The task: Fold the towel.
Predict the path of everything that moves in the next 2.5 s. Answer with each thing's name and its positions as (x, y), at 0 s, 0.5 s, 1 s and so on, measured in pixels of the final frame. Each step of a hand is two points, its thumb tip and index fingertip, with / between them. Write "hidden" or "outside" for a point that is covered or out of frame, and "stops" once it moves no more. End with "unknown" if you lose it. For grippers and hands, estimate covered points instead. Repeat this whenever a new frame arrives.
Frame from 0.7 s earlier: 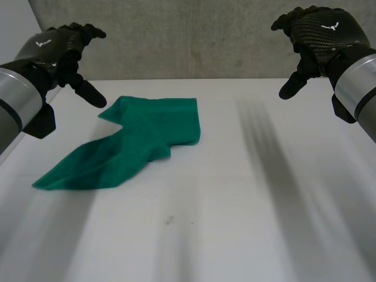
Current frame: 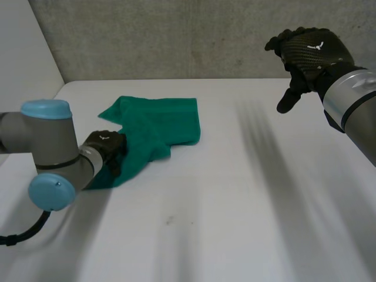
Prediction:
green towel: (129, 142) (129, 142) (133, 137) (143, 126) (174, 134) (205, 141)
left robot hand: (117, 173)/(125, 151) (113, 119)/(122, 94) (120, 134)/(128, 93) (115, 121)/(120, 105) (121, 129)/(126, 113) (126, 138)/(131, 121)
right robot hand: (280, 110)/(266, 49) (280, 112)/(267, 53) (268, 137)/(257, 87) (267, 144)/(256, 96) (259, 142)/(247, 105) (252, 140)/(239, 113)

